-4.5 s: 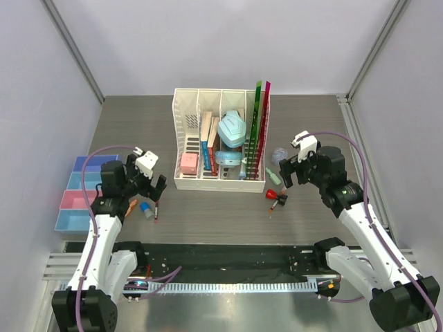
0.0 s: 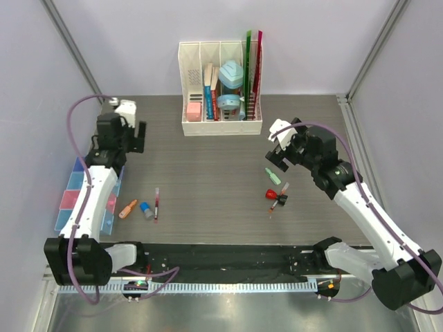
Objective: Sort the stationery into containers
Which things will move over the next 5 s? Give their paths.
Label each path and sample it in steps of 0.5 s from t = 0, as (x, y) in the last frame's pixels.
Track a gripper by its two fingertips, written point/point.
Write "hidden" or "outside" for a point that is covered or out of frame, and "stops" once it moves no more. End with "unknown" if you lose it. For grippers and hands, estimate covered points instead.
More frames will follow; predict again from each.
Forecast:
multicolored four-compartment tray: (90, 194) (90, 194) (90, 194) (91, 186) (125, 168) (146, 165) (153, 167) (176, 161) (204, 155) (210, 152) (216, 148)
robot's left gripper: (114, 136)/(139, 140) (87, 170)/(108, 161) (93, 177)/(112, 167) (98, 169)/(114, 160) (135, 149)/(152, 147) (159, 151)/(175, 155) (170, 157)/(185, 163) (193, 153)/(207, 162) (224, 144)/(237, 154) (231, 131)/(246, 141) (234, 130)/(249, 139)
robot's right gripper: (274, 154)/(291, 132) (275, 161)/(292, 139) (275, 163)/(292, 141) stops

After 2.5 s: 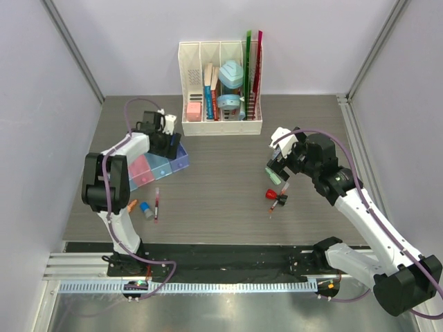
multicolored four-compartment tray: (147, 165) (154, 166) (177, 161) (204, 155) (210, 152) (216, 148) stops
robot's left gripper: (160, 152)/(176, 157) (172, 157)/(187, 164) (195, 152)/(209, 161) (226, 143)/(239, 153) (231, 131)/(246, 141) (234, 130)/(249, 139) (230, 142)/(245, 152) (223, 128)/(241, 139) (160, 153)/(182, 163) (154, 170)/(175, 182) (163, 174)/(181, 189)
robot's right gripper: (274, 164)/(291, 143) (275, 164)/(292, 143) (275, 163)/(293, 142) (276, 163)/(293, 142) (276, 165)/(293, 144) (276, 165)/(293, 144) (276, 165)/(293, 144) (276, 167)/(293, 145) (273, 191)/(285, 169) (279, 205)/(287, 183) (280, 209)/(285, 188)

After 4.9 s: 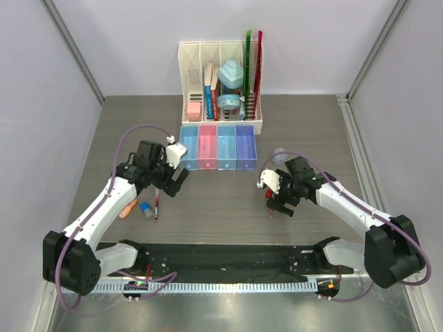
red and black stamp: (276, 196) (276, 196) (274, 190) (266, 174) (251, 164) (243, 166) (240, 167) (240, 166) (235, 161) (209, 142) (195, 135)
robot's left gripper: (161, 174)/(179, 188) (166, 175)/(183, 191) (178, 176)/(192, 191) (207, 167)/(211, 180) (222, 170)/(218, 180) (229, 169)/(230, 179) (234, 166)/(236, 176) (238, 170)/(239, 175) (237, 167)/(237, 171) (204, 142)/(208, 147) (190, 137)/(195, 141)
robot's right gripper: (280, 210)/(285, 189) (281, 204)/(286, 189) (282, 197)/(285, 189) (274, 182)/(278, 173) (258, 171)/(261, 161) (248, 174)/(251, 165) (246, 174)/(249, 164) (246, 174)/(248, 165) (244, 181)/(250, 159) (253, 182)/(262, 157) (258, 181)/(268, 157)

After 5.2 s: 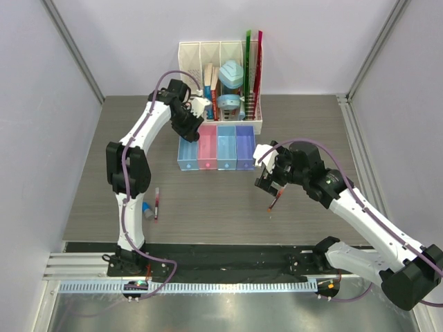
robot's left gripper: (188, 136)/(193, 141) (182, 134)/(187, 139) (182, 137)/(187, 143) (189, 137)/(195, 144) (187, 131)/(196, 141) (146, 152)/(163, 163) (138, 191)/(155, 196) (141, 201)/(155, 206) (137, 209)/(150, 216) (138, 207)/(151, 216) (144, 211)/(152, 217)
robot's right gripper: (258, 182)/(268, 157) (259, 182)/(269, 157) (260, 182)/(270, 158) (260, 182)/(270, 158) (260, 182)/(271, 157) (262, 183)/(273, 158) (263, 183)/(275, 158) (264, 184)/(275, 159) (265, 184)/(277, 159) stops

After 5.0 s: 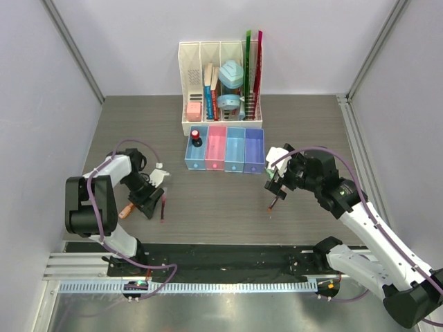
blue and grey stamp: hidden hidden (150, 203) (152, 190) hidden hidden hidden hidden hidden hidden hidden
robot's left gripper: (144, 212)/(151, 217) (142, 214)/(148, 219) (144, 216)/(148, 219) (150, 184)/(154, 188) (182, 171)/(186, 177) (192, 158)/(196, 165) (201, 161)/(205, 168) (205, 164)/(208, 172) (205, 164)/(208, 172) (203, 163)/(206, 171) (202, 160)/(205, 168)
robot's right gripper: (267, 184)/(279, 159) (267, 183)/(279, 159) (267, 184)/(279, 159) (256, 183)/(266, 159) (234, 169)/(240, 150) (226, 164)/(230, 151) (218, 159)/(222, 148) (214, 160)/(218, 149) (213, 161)/(216, 152) (214, 156)/(215, 154) (213, 160)/(215, 154)

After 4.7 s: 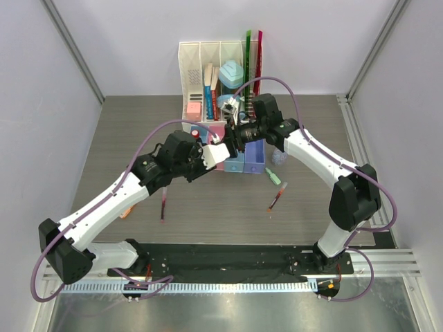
blue and grey stamp: hidden hidden hidden hidden hidden (205, 143) (198, 142) hidden hidden hidden (193, 151)
robot's left gripper: (202, 161)/(206, 169) (201, 160)/(205, 168) (201, 162)/(204, 169) (201, 162)/(204, 169) (196, 155)/(205, 174) (155, 153)/(173, 170) (139, 173)/(160, 186) (138, 176)/(159, 189) (142, 182)/(162, 195) (147, 188)/(165, 201) (151, 192)/(167, 206)
robot's right gripper: (213, 158)/(215, 153) (213, 160)/(214, 155) (211, 159)/(213, 156) (209, 161)/(210, 156) (209, 159)/(211, 155) (207, 147)/(210, 144) (198, 138)/(201, 134) (195, 151)/(197, 146) (195, 155)/(199, 147) (194, 154)/(202, 140) (238, 149)/(252, 132)

